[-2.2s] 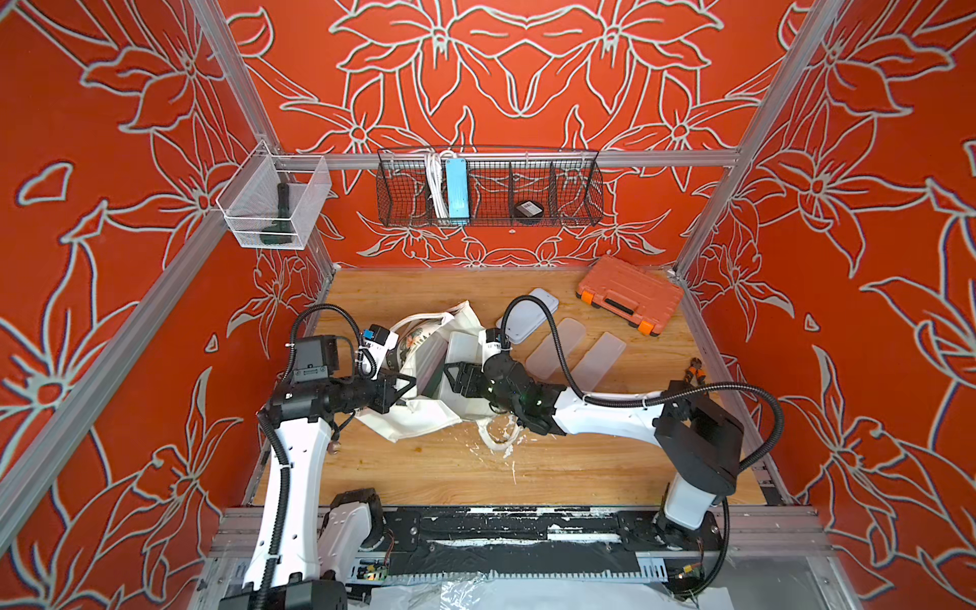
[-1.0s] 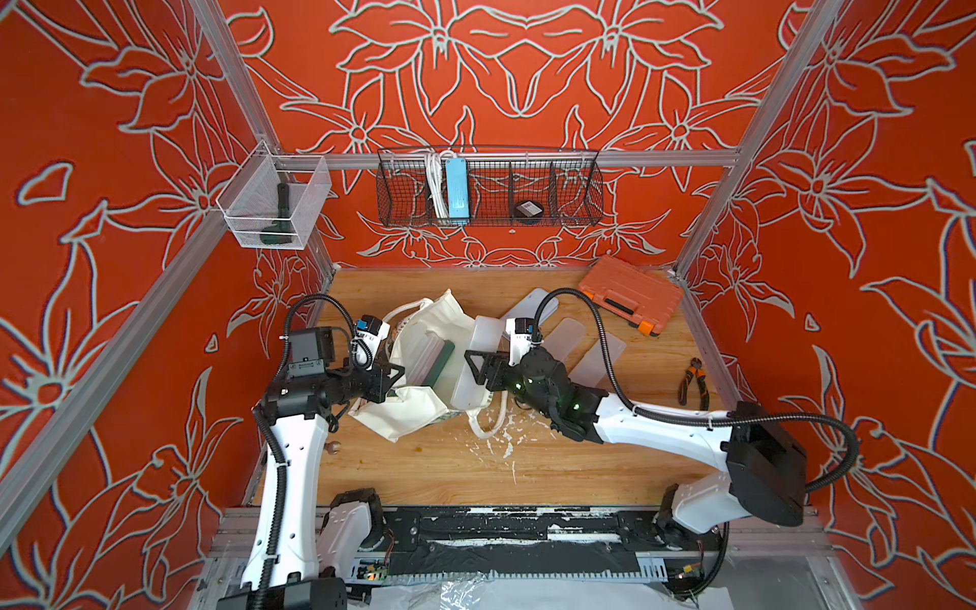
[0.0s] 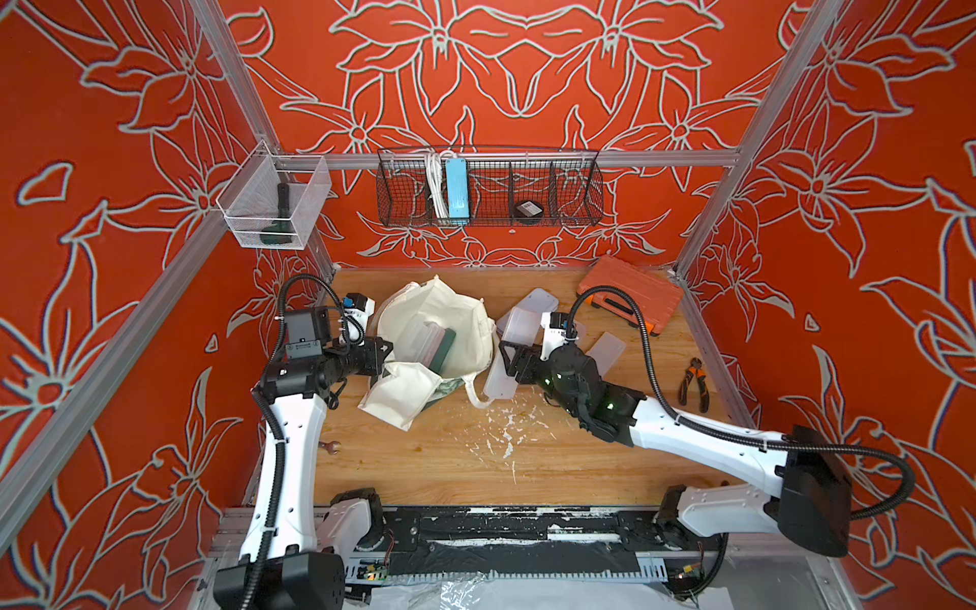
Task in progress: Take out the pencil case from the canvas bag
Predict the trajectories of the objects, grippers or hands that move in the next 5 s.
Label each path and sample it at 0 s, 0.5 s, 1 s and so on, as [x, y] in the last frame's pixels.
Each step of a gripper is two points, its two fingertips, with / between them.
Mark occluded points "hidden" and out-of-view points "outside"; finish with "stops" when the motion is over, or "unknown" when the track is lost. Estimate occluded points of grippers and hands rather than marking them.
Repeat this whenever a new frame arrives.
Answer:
cream canvas bag: [429, 351] [432, 345] [442, 354] [450, 362] [453, 368] stops
translucent plastic pencil case: [512, 354] [529, 357] [551, 361] [573, 364] [594, 367] [610, 375] [622, 384] [630, 390] stops
translucent plastic pencil case: [425, 343] [430, 337] [436, 346] [441, 354] stops
robot's left gripper: [388, 346]/[391, 345] [387, 333]/[390, 333] [395, 342]/[398, 342] [408, 357]/[410, 357] [414, 369]/[416, 370] stops
robot's right gripper: [501, 343]/[524, 345] [519, 345]/[543, 349] [541, 347]/[565, 353] [565, 351]/[589, 358] [584, 352]/[609, 361] [606, 357]/[631, 369] [617, 367]/[641, 382] [626, 375]/[649, 393] stops

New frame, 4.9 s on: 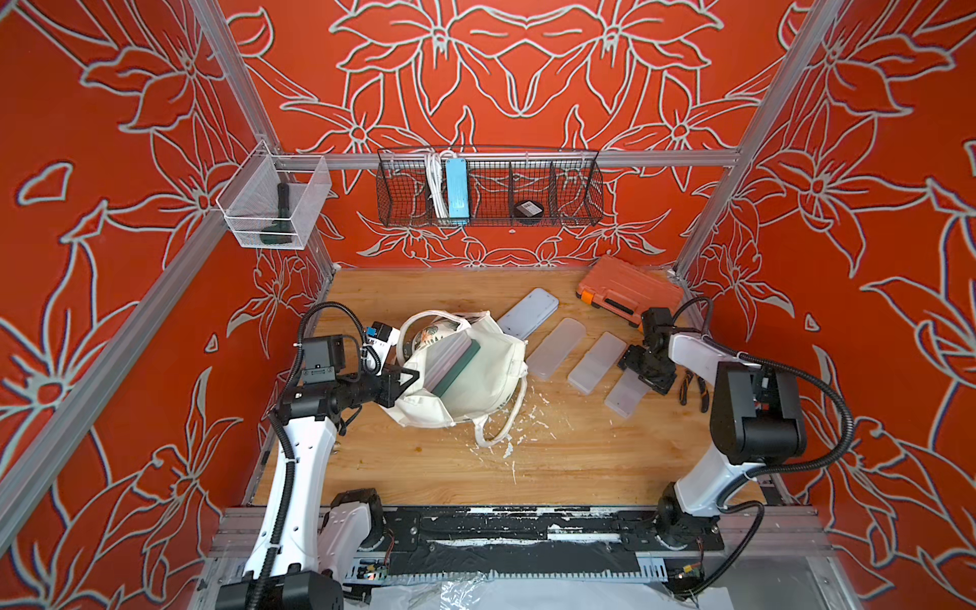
translucent plastic pencil case: [445, 360] [445, 360] [445, 360] [445, 360] [445, 360] [445, 360] [445, 360] [445, 360] [445, 360] [445, 369] [445, 380]
robot's right gripper: [626, 370]/[653, 388] [625, 367]/[658, 388] [629, 365]/[661, 388] [629, 362]/[658, 389] [612, 354]/[641, 379] [581, 360]/[610, 379] [539, 364]/[569, 374] [496, 368]/[523, 367] [462, 378]/[484, 373] [444, 404]/[465, 399] [432, 407]/[452, 407]

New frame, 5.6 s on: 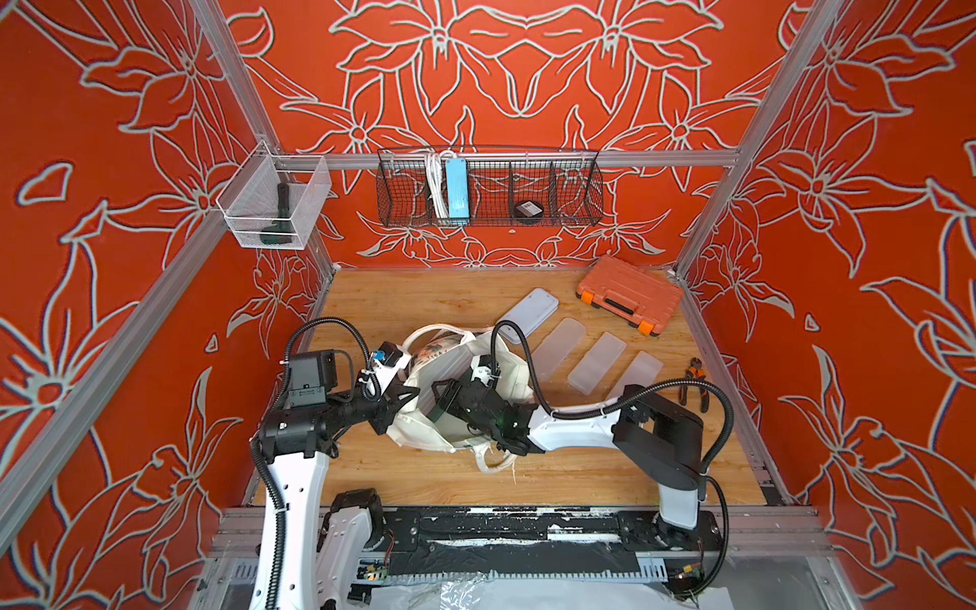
robot's left gripper: [416, 388]/[418, 390] [417, 392]/[419, 395] [415, 390]/[417, 392] [416, 389]/[418, 391] [402, 374]/[405, 376] [398, 370]/[401, 372] [401, 369]/[404, 370] [400, 362]/[403, 363] [417, 392]/[419, 394] [422, 407]/[424, 409] [425, 413]/[427, 415]
robot's right gripper: [434, 384]/[451, 394] [425, 370]/[442, 386] [419, 362]/[432, 378] [436, 368]/[441, 373] [440, 368]/[447, 370] [447, 364]/[454, 365] [456, 366]/[465, 367] [447, 412]/[457, 412] [451, 410]/[467, 416] [450, 392]/[465, 415] [452, 386]/[457, 412]

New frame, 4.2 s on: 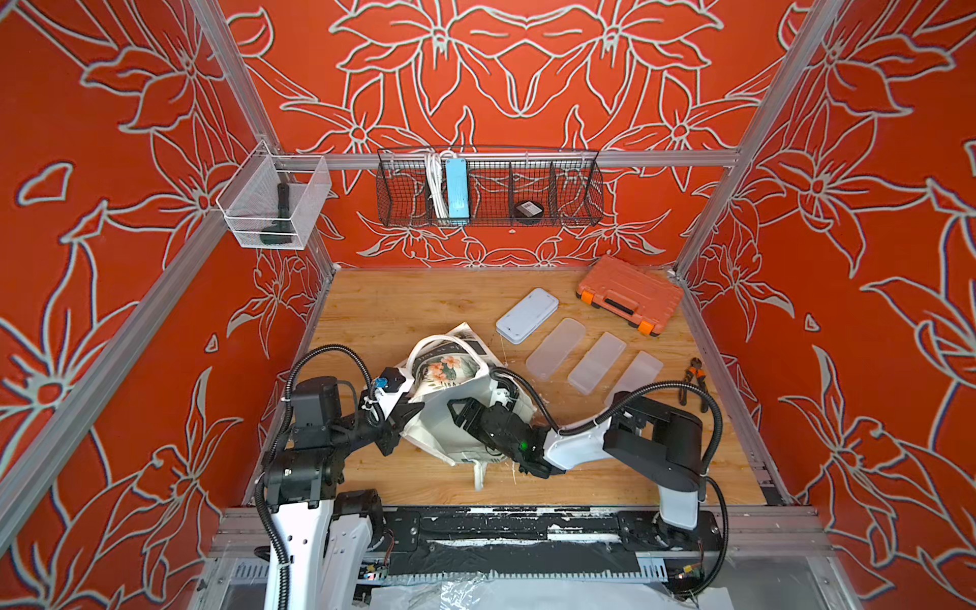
translucent plastic pencil case: hidden hidden hidden hidden hidden [471, 404] [477, 395] [479, 384] [511, 355] [537, 339] [553, 327]
robot's left gripper: [421, 402]/[423, 404] [423, 409]/[425, 412] [425, 412]/[427, 414] [425, 408]/[427, 410] [424, 404]/[426, 406] [421, 399]/[423, 401] [419, 396]/[421, 397] [415, 394]/[417, 395] [407, 386]/[410, 388] [399, 369]/[402, 369] [395, 364]/[398, 365]
robot's right gripper: [450, 402]/[467, 415] [450, 388]/[461, 416] [454, 387]/[458, 410] [460, 385]/[471, 404] [461, 384]/[481, 393] [468, 388]/[490, 391] [467, 391]/[491, 388] [465, 384]/[489, 378] [492, 363]/[517, 359] [521, 340]/[546, 341] [542, 324]/[566, 329]

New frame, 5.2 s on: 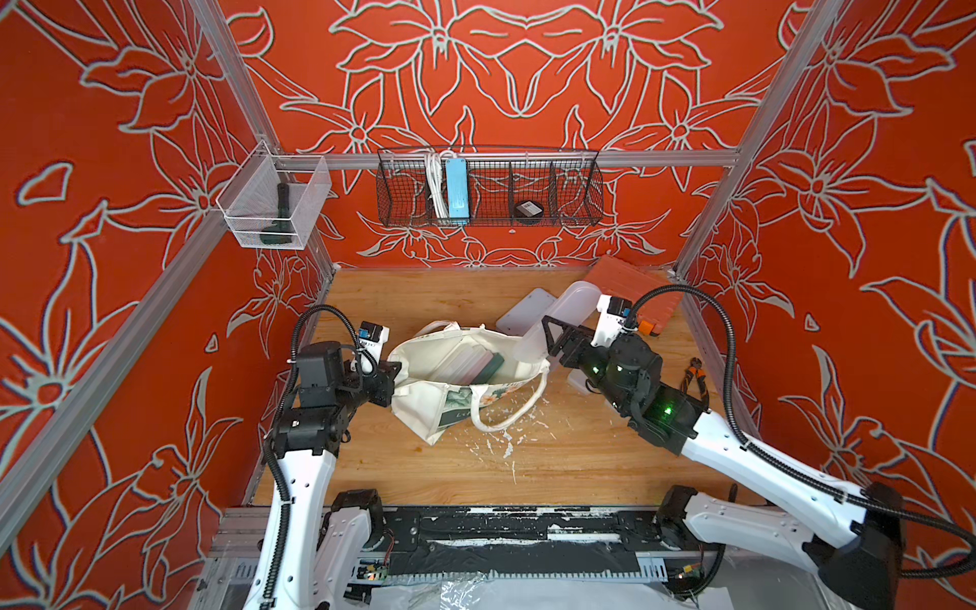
cream canvas bag: [462, 378] [441, 362] [430, 357] [410, 351] stops
translucent plastic pencil case: [557, 323] [580, 313] [568, 326] [543, 333] [518, 324] [501, 315] [498, 311] [495, 301] stops
robot's left gripper: [394, 364]/[397, 365] [383, 362]/[386, 362] [372, 359]/[375, 359] stops
robot's right gripper: [546, 318]/[569, 324] [570, 306]/[596, 314] [555, 321]/[584, 326] [529, 329]/[557, 331] [506, 317]/[532, 324] [493, 302]/[515, 315] [496, 293]/[513, 312] [494, 282]/[508, 302] [495, 275]/[507, 296] stops

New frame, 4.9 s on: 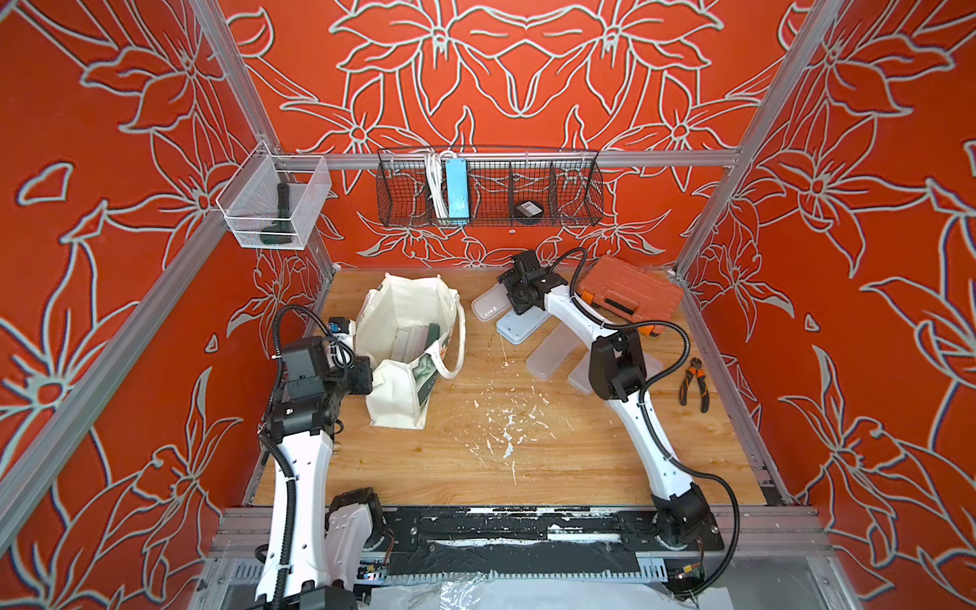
cream canvas bag: [406, 349] [406, 349] [406, 349] [409, 351] [413, 352] [417, 352] [421, 354] [428, 362] [437, 371] [446, 380] [455, 393]
robot's left gripper: [365, 361]/[368, 360] [365, 361]/[368, 360] [365, 361]/[368, 360] [367, 362]/[370, 362] [375, 367]/[378, 367] [378, 368]/[381, 368] [383, 370]/[386, 371] [390, 365]/[393, 366] [395, 357]/[397, 358] [401, 365]/[404, 366] [412, 374]/[414, 377]
robot's right gripper: [502, 279]/[514, 301] [502, 275]/[514, 300] [499, 268]/[514, 295] [498, 296]/[521, 320] [516, 320]/[544, 340] [543, 334]/[573, 351] [551, 345]/[581, 361] [546, 350]/[577, 364] [538, 357]/[568, 368] [508, 374]/[538, 378] [459, 410]/[491, 402]

